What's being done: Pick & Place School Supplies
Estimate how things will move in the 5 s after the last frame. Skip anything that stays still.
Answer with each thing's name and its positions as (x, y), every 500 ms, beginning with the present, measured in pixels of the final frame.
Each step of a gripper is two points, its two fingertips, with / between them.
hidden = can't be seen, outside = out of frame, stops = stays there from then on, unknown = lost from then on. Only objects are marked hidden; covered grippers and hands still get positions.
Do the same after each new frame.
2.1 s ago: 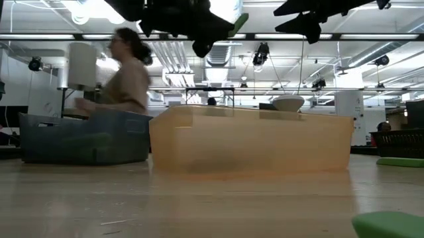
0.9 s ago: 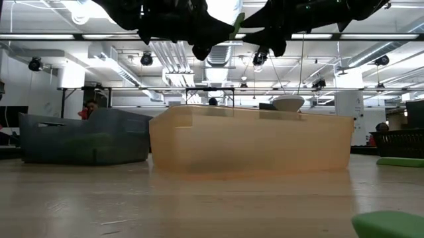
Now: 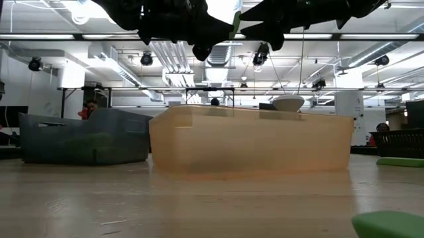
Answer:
robot's right gripper: (239, 20)/(240, 33) (239, 19)/(240, 33) (240, 17)/(240, 31) (240, 14)/(240, 29) (239, 9)/(239, 24) (239, 10)/(238, 23) (239, 12)/(238, 21) stops

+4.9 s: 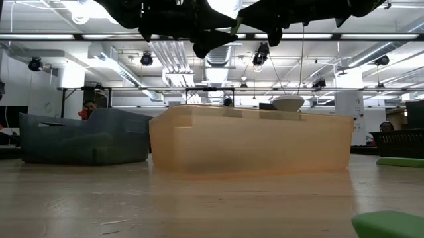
green eraser: (238, 22) (240, 24) (270, 32) (311, 43) (378, 66) (418, 102) hidden hidden hidden hidden hidden
robot's left gripper: (236, 38)/(236, 24) (236, 40)/(235, 25) (233, 48)/(233, 33) (231, 53)/(233, 40) (231, 53)/(233, 41) (230, 54)/(232, 42) stops
robot's right gripper: (238, 15)/(238, 20) (241, 16)/(240, 22) (268, 25)/(269, 30) (307, 35)/(309, 40) (369, 62)/(374, 65) (411, 97)/(422, 99) (408, 113)/(420, 112) (417, 128)/outside (392, 141)/(402, 138) (390, 141)/(399, 139) (390, 142)/(398, 140)

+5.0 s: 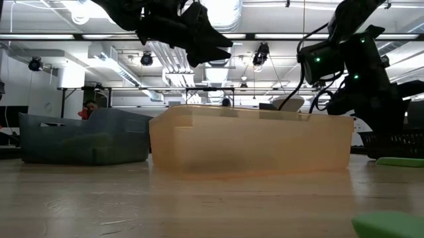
robot's left gripper: (229, 56)/(231, 44) (229, 57)/(231, 45) (229, 57)/(231, 45) (229, 57)/(231, 45) (222, 65)/(227, 58) (188, 70)/(195, 63) (177, 70)/(185, 63) (177, 70)/(185, 63) (177, 70)/(185, 63) (177, 70)/(185, 63) (185, 54)/(181, 41)
robot's right gripper: (390, 142)/(398, 140) (397, 148)/(409, 143) (395, 148)/(411, 142) (371, 122)/(382, 119) (310, 95)/(318, 96) (247, 78)/(251, 78) (235, 73)/(238, 72) (229, 62)/(232, 64) stops

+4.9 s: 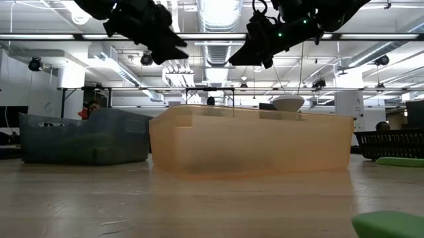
robot's left gripper: (187, 59)/(186, 48) (168, 50)/(164, 35) (148, 49)/(140, 32) (143, 50)/(135, 32) (141, 62)/(133, 44) (132, 87)/(125, 70) (129, 105)/(124, 91) stops
robot's right gripper: (229, 61)/(231, 64) (229, 62)/(232, 64) (229, 62)/(232, 64) (234, 72)/(235, 73) (231, 92)/(233, 93) (217, 108)/(218, 109) (210, 87)/(212, 88) (211, 89)/(213, 90) (213, 97)/(215, 98) (215, 123)/(217, 123) (220, 133)/(223, 134)

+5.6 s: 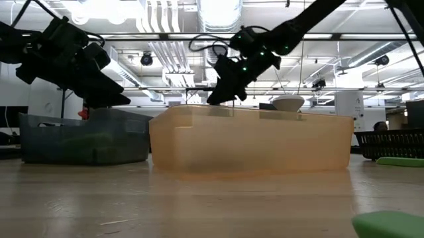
robot's right gripper: (208, 102)/(211, 104) (218, 107)/(220, 109) (226, 124)/(229, 126) (223, 131)/(224, 131) (228, 138)/(230, 138) (224, 140)/(228, 139) (225, 144)/(229, 144) (224, 146)/(228, 145) (225, 149)/(228, 149) (225, 153)/(227, 152) (226, 154)/(228, 153)

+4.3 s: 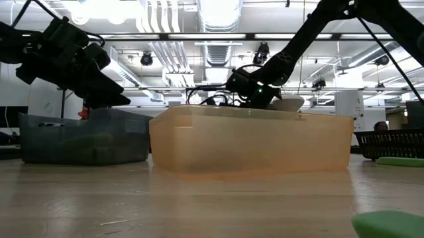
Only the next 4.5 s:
green eraser: hidden hidden hidden hidden hidden hidden (214, 62) (237, 39) (264, 27) (289, 25)
robot's right gripper: (223, 150)/(227, 150) (226, 154)/(228, 153) (226, 154)/(228, 153) (226, 153)/(228, 153) (222, 141)/(224, 141) (211, 107)/(213, 107) (214, 59)/(216, 61) (240, 37)/(241, 40) (260, 20)/(261, 25) (294, 29)/(295, 35)

